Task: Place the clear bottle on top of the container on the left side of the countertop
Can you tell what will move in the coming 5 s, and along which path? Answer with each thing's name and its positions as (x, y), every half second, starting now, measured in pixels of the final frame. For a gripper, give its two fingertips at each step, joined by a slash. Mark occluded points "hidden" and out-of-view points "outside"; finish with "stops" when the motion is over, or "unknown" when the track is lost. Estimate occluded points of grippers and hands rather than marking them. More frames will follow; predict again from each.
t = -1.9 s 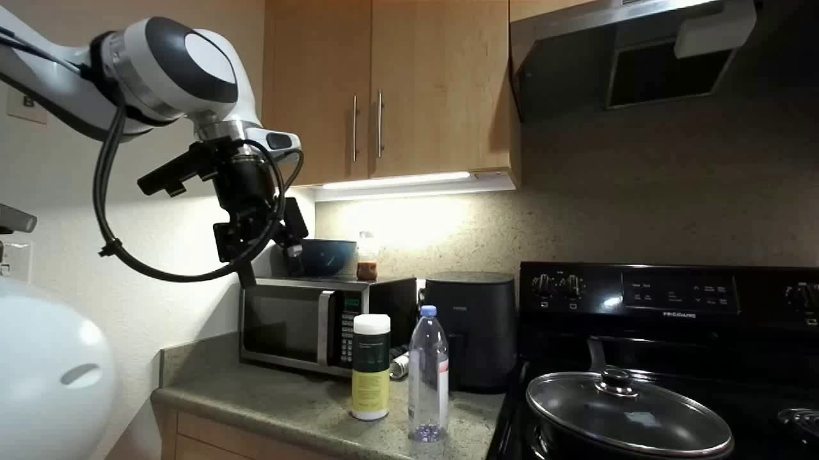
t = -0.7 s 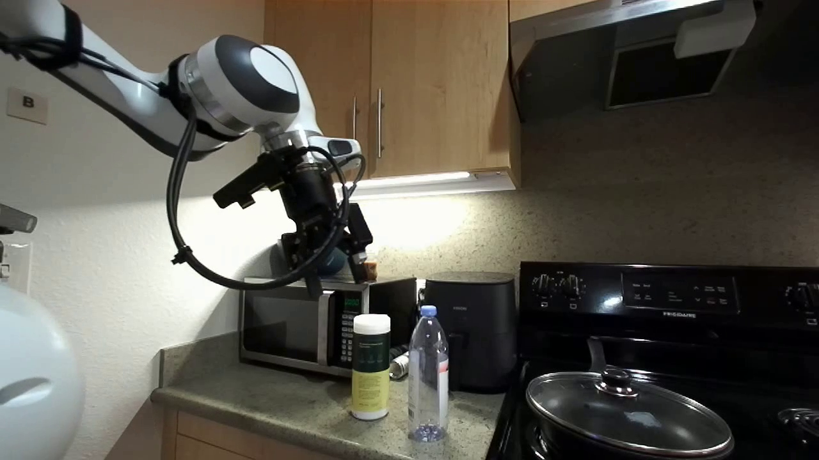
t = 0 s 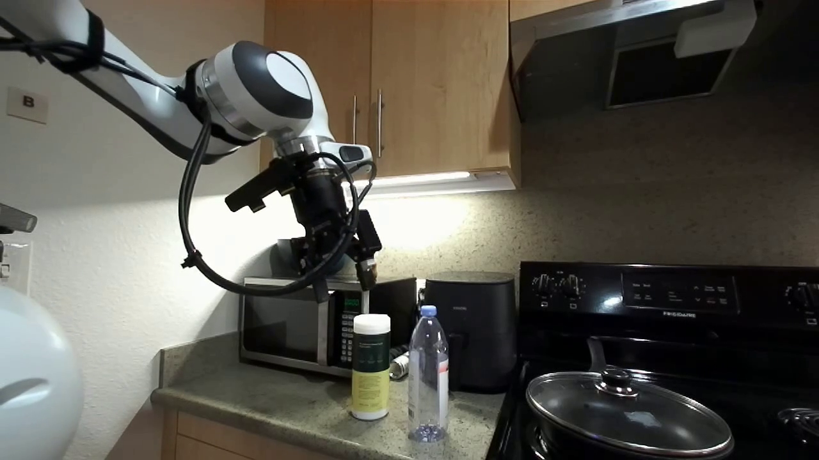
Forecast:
gripper: (370, 290)/(328, 302) (402, 304)/(360, 312) (407, 304)/(364, 312) (416, 300)/(374, 307) (427, 298)/(385, 305) (431, 302)/(389, 308) (447, 315)/(407, 320) (450, 315)/(411, 320) (444, 314)/(417, 317) (433, 318)/(424, 319) (441, 315)/(414, 317)

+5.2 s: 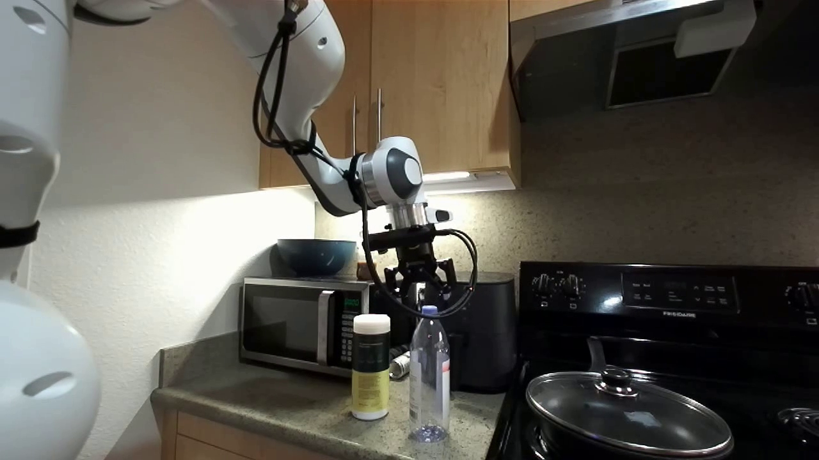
clear plastic bottle with blue cap: (430, 377) (430, 377) (430, 377) (433, 378) (441, 380) (446, 381) (449, 382) (449, 382) (446, 382) (445, 379) (441, 333)
gripper: (445, 312)/(410, 315) (448, 311)/(409, 314) (451, 314)/(413, 317) (448, 318)/(423, 319) (448, 318)/(433, 319) (454, 320)/(431, 321) (462, 318)/(423, 321) (461, 320)/(422, 323) (454, 326)/(430, 327) (450, 327)/(434, 328) (443, 289)/(428, 291)

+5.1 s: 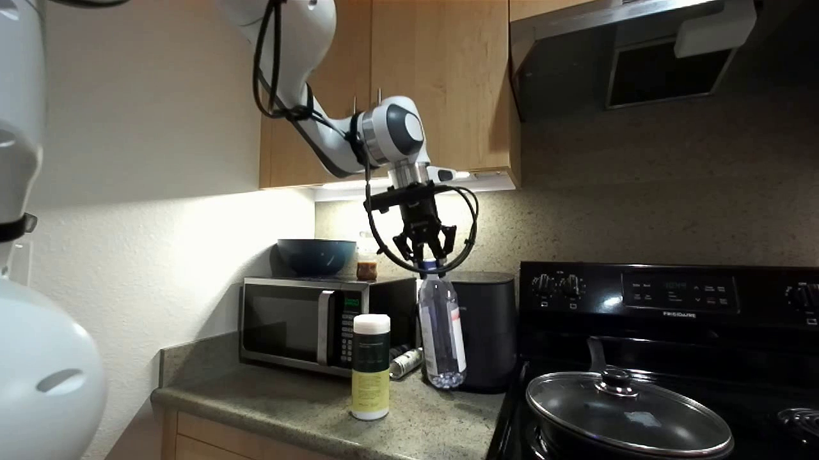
clear plastic bottle with blue cap: (440, 327) (435, 271) (433, 265) (414, 231) (390, 223) (385, 228) (369, 243) (364, 253) (371, 257) (373, 261) (374, 265)
gripper: (442, 278)/(427, 280) (434, 223)/(419, 226) (433, 221)/(418, 224) (414, 185)/(400, 186) (395, 181)/(381, 181) (391, 186)/(377, 186) (375, 203)/(361, 203) (369, 208)/(355, 208) (379, 212)/(364, 213) (378, 216)/(364, 217) (380, 219)/(366, 220)

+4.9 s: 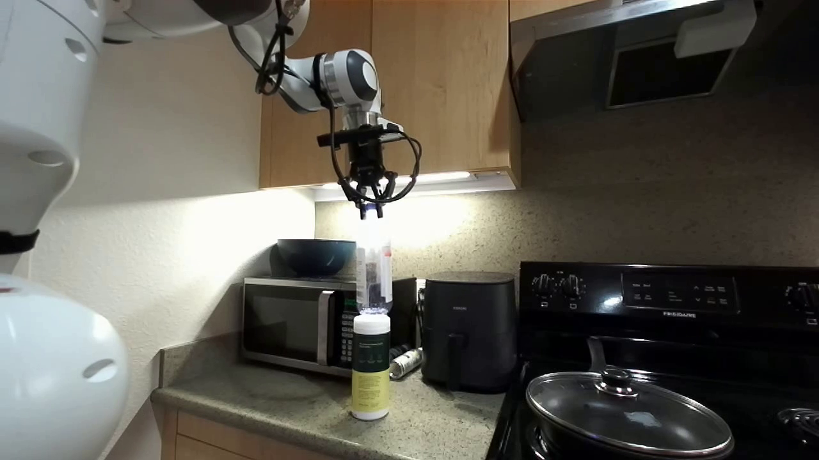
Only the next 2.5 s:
gripper: (380, 218)/(366, 220) (378, 221)/(364, 222) (377, 220)/(361, 222) (386, 215)/(355, 219) (389, 213)/(355, 218) (389, 188)/(355, 194)

